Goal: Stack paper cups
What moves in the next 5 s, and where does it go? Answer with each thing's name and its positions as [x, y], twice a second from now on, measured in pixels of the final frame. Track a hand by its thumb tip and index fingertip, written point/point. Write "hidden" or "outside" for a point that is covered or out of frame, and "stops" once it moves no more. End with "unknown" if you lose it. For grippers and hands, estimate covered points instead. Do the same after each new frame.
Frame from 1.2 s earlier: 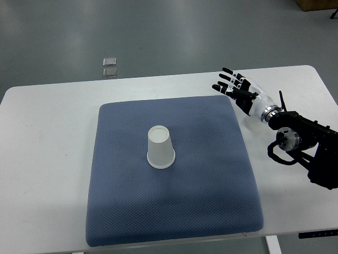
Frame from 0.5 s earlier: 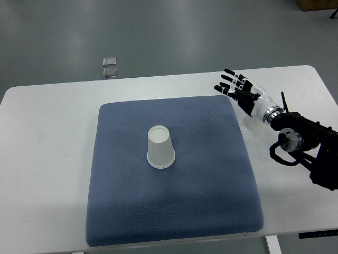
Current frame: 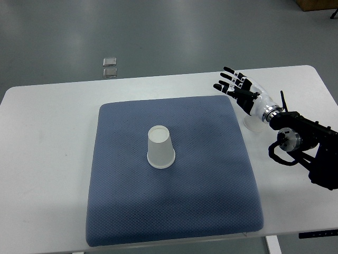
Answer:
white paper cup: [258, 114] [258, 114] [258, 114] [258, 114] [258, 114] [258, 114] [256, 110] [251, 98] [246, 87] [229, 65] [196, 73]
white and black robot hand: [214, 86]/[224, 68] [219, 78]/[230, 58] [228, 79]/[234, 52] [242, 97]/[235, 62] [256, 115]/[239, 83] [263, 119]/[243, 90] [264, 114]/[244, 88] [258, 101]/[242, 79] [253, 88]/[240, 71] [237, 66]/[226, 48] [207, 72]/[190, 54]

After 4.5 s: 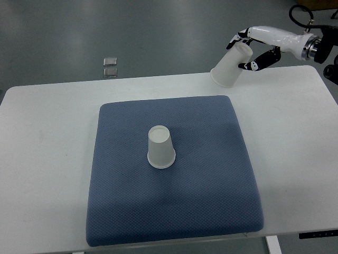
white paper cup: [231, 65] [198, 72] [165, 80] [159, 96] [154, 113] [154, 120] [156, 119] [159, 118] [161, 124] [161, 132] [161, 140]
white and black robot hand: [239, 66]/[227, 48] [208, 71]/[191, 54] [178, 77]/[156, 59] [170, 94]/[147, 80] [164, 112]/[141, 102] [163, 119]/[139, 111] [165, 117]/[141, 109] [168, 116]/[144, 109] [169, 121]/[146, 115] [174, 120]/[152, 108] [190, 103]/[170, 74]

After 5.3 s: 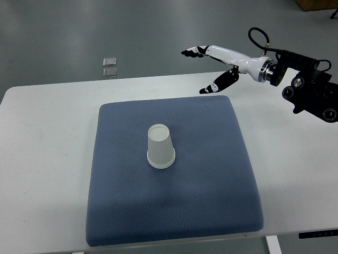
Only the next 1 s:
white and black robot hand: [200, 92]/[182, 53] [231, 68]/[242, 36] [230, 75]/[246, 55]

